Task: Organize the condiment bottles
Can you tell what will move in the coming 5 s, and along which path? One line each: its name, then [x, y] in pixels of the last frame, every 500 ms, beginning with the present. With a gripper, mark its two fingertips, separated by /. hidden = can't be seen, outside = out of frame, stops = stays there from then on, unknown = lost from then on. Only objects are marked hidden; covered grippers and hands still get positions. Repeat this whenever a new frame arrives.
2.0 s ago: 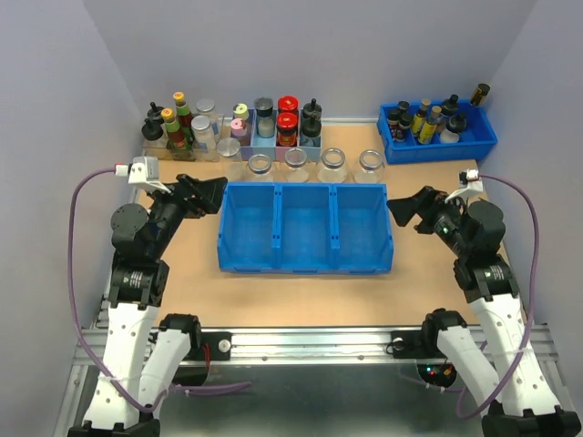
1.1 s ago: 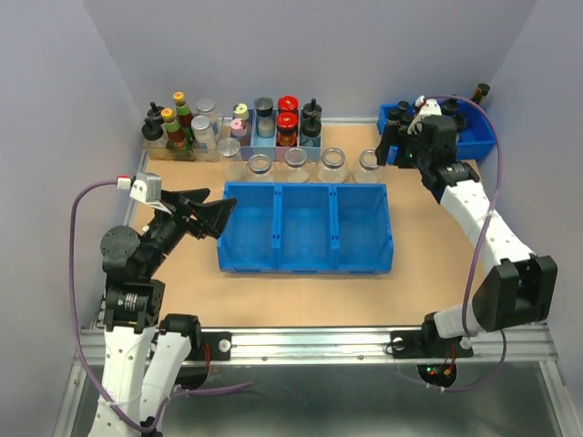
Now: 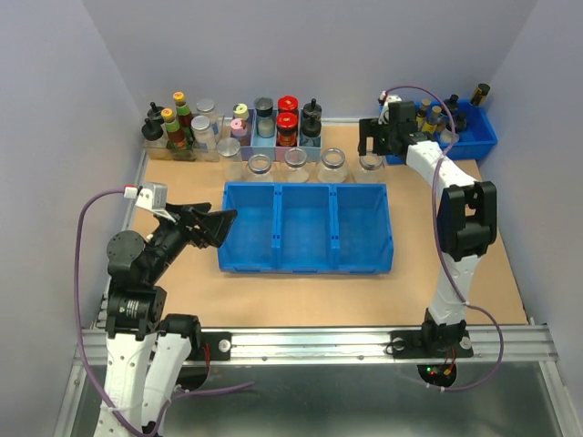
round glass jar with silver rim: [369, 168] [369, 168] [372, 168] [383, 164] [392, 156] [359, 211] [360, 215] [358, 210] [355, 208] stops
robot's right gripper: [358, 147]/[385, 145] [358, 158]/[383, 156] [360, 158]/[381, 156] [390, 140]/[415, 142] [386, 139]/[411, 145] [353, 193]/[377, 195] [351, 200]/[375, 203] [350, 199]/[373, 203] [346, 195]/[372, 202] [344, 181]/[375, 188] [320, 160]/[351, 156]

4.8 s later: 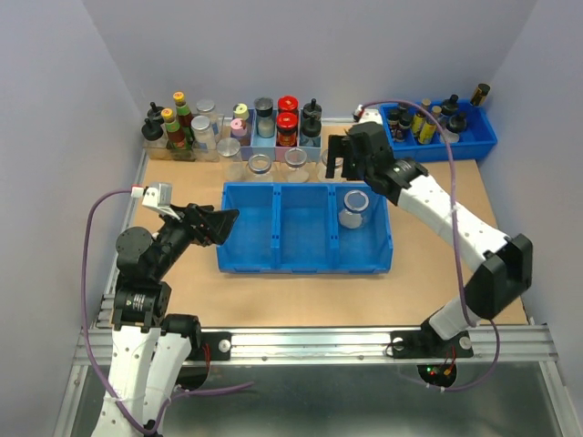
round glass jar with silver rim: [332, 167] [332, 167] [332, 167] [332, 167] [337, 164] [362, 135] [369, 184] [365, 232] [359, 239] stops
robot's right gripper: [330, 163]/[363, 163] [325, 160]/[354, 153] [323, 163]/[347, 153] [320, 163]/[343, 153] [325, 158]/[344, 151] [354, 114]/[380, 114] [363, 188]/[386, 185] [356, 223]/[376, 216] [344, 240]/[363, 228] [345, 230]/[365, 217] [344, 229]/[371, 216]

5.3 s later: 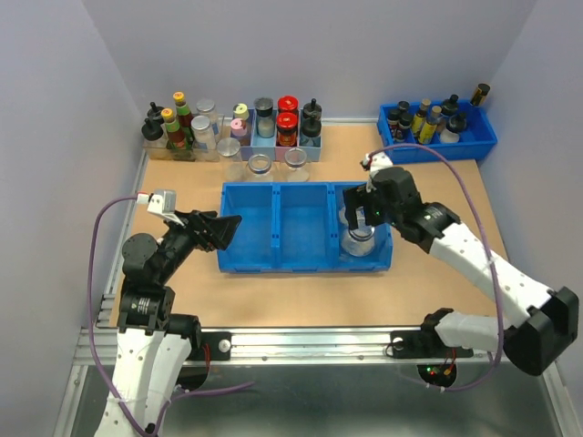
small glass jar with silver rim: [296, 166] [296, 166] [296, 166] [297, 165] [301, 157] [319, 122] [311, 210] [306, 214] [302, 209] stops
robot's right gripper: [347, 212]/[378, 201] [316, 169]/[347, 160] [287, 149]/[315, 142] [283, 160]/[309, 153] [293, 157]/[314, 152] [316, 110]/[343, 108] [294, 209]/[315, 199] [297, 211]/[319, 205] [294, 198]/[317, 194] [286, 198]/[316, 192] [262, 153]/[293, 144]

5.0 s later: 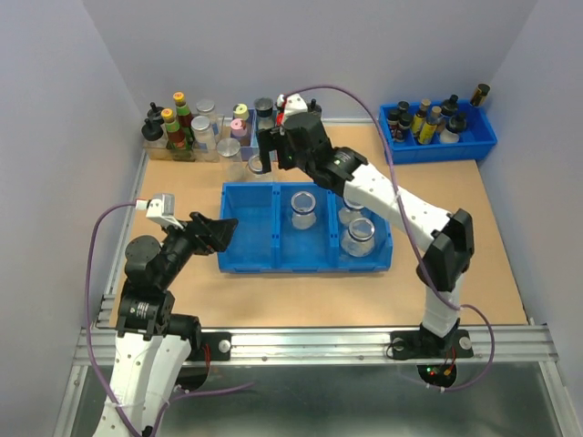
small glass jar with silver rim: [261, 171] [261, 171] [261, 171] [261, 171] [261, 171] [263, 171] [275, 153] [293, 169] [302, 223] [306, 237] [305, 236]
robot's left gripper: [211, 218]/[236, 217] [203, 213]/[230, 213] stops
robot's right gripper: [262, 153]/[293, 144] [255, 165]/[281, 154] [251, 175]/[274, 164] [248, 173]/[271, 162] [247, 170]/[271, 159] [249, 165]/[265, 157] [261, 152]/[282, 145] [293, 136]/[319, 131] [294, 228]/[316, 219] [296, 228]/[319, 222] [293, 224]/[316, 220]

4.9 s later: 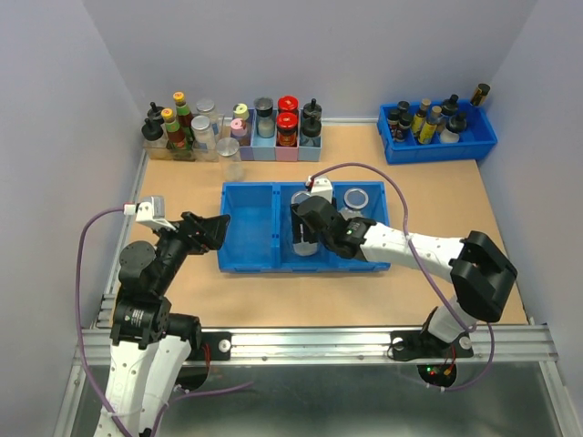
tall clear jar with silver lid: [231, 159] [231, 159] [231, 159] [231, 159] [231, 159] [231, 159] [231, 159] [231, 159] [231, 159] [231, 159] [221, 145]
robot's left gripper: [202, 216]/[228, 212] [200, 216]/[226, 212] [196, 214]/[223, 209] [188, 215]/[214, 206] [186, 218]/[211, 210] [189, 192]/[219, 183] [198, 148]/[230, 144] [213, 147]/[243, 147] [213, 147]/[242, 147] [218, 151]/[241, 152] [207, 143]/[233, 142]
robot's right gripper: [295, 225]/[318, 221] [286, 227]/[316, 220] [269, 205]/[300, 192] [225, 182]/[252, 165] [232, 161]/[258, 149] [250, 171]/[277, 158] [324, 149]/[359, 143] [331, 182]/[365, 175] stops

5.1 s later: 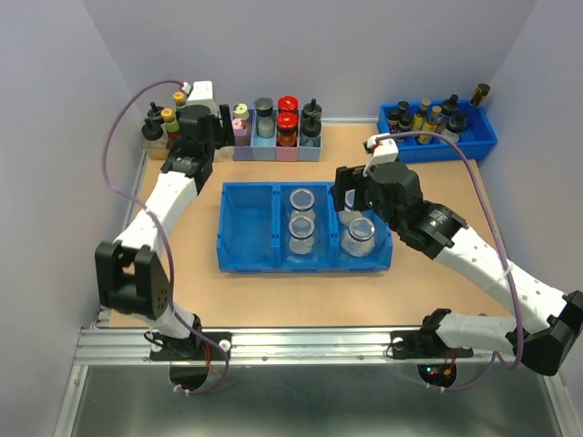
tall clear jar with silver lid: [219, 142] [242, 185] [249, 201] [252, 203] [252, 204] [251, 206] stops
robot's left gripper: [200, 129]/[227, 126] [218, 172]/[246, 170] [230, 191]/[257, 189] [235, 194]/[261, 191] [235, 196]/[261, 193] [233, 200]/[259, 196] [229, 200]/[260, 194] [234, 188]/[267, 183] [213, 185]/[246, 181] [212, 193]/[241, 205] [214, 194]/[242, 208]
robot's right gripper: [333, 186]/[367, 179] [343, 186]/[377, 181] [343, 196]/[377, 191] [344, 197]/[378, 193] [344, 198]/[378, 193] [344, 200]/[377, 196] [344, 200]/[377, 196] [349, 197]/[382, 194] [356, 203]/[389, 202] [371, 216]/[402, 217] [390, 223]/[416, 225]

